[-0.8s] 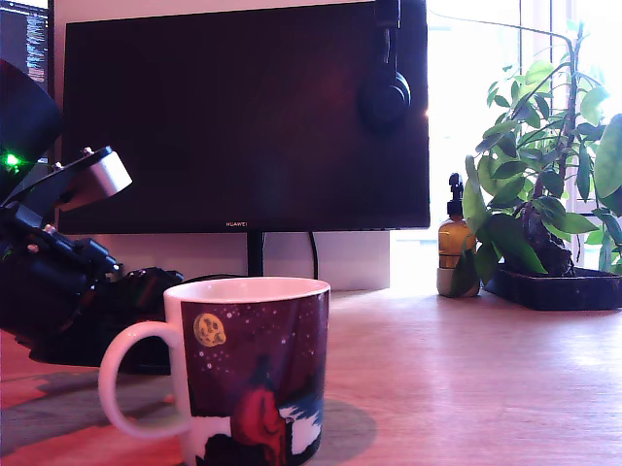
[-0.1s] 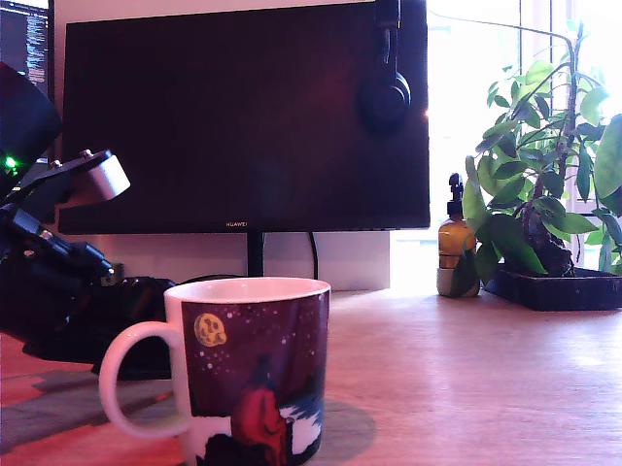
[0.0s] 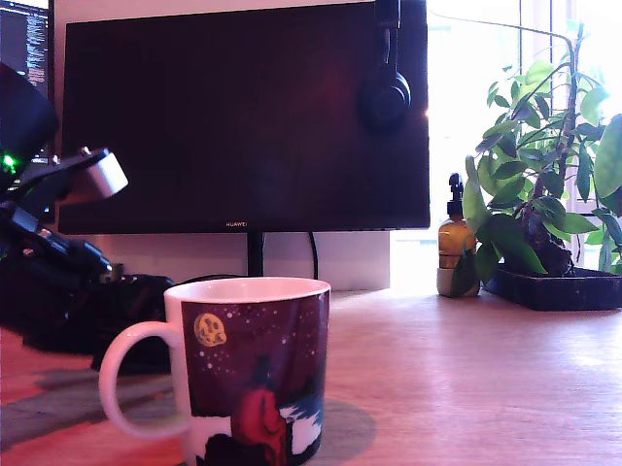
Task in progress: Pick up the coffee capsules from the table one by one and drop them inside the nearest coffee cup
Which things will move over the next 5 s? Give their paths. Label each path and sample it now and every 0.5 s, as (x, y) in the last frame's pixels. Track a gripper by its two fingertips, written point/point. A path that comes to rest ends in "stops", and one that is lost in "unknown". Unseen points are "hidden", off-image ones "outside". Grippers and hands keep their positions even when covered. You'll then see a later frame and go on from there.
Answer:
white coffee capsule: hidden hidden hidden hidden hidden hidden (169, 247) (133, 191) (144, 145) (164, 137) (174, 167)
gripper: (150, 362)/(197, 367) (146, 337)/(192, 344) (159, 338)/(202, 345) (186, 337)/(229, 343) (191, 355)/(218, 359) (196, 356)/(214, 359) (187, 308)/(204, 307) (137, 224)/(152, 218) (152, 173)/(165, 160) (176, 171)/(189, 156) (185, 206)/(199, 193)

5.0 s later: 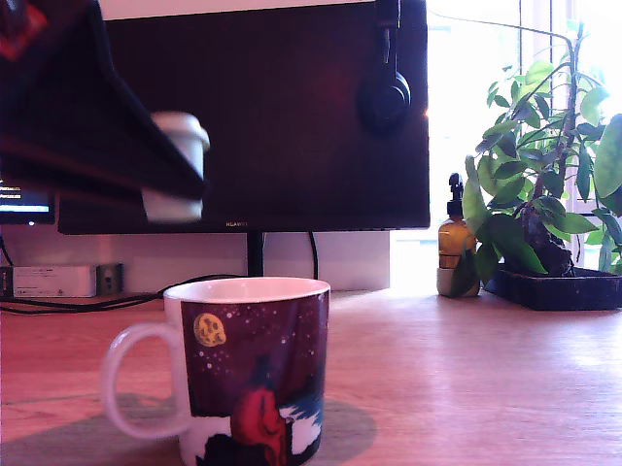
white coffee capsule: (174, 167) (225, 185) (243, 257) (241, 266) (240, 274) hidden hidden hidden hidden hidden hidden
gripper: (185, 206)/(199, 193) (233, 224)/(250, 215) (246, 285)/(264, 284) (238, 308)/(256, 309) (237, 309)/(256, 310) (242, 282)/(283, 278) (242, 276)/(286, 270) (281, 179)/(284, 178) (188, 199)/(189, 199) (56, 169)/(57, 169) outside

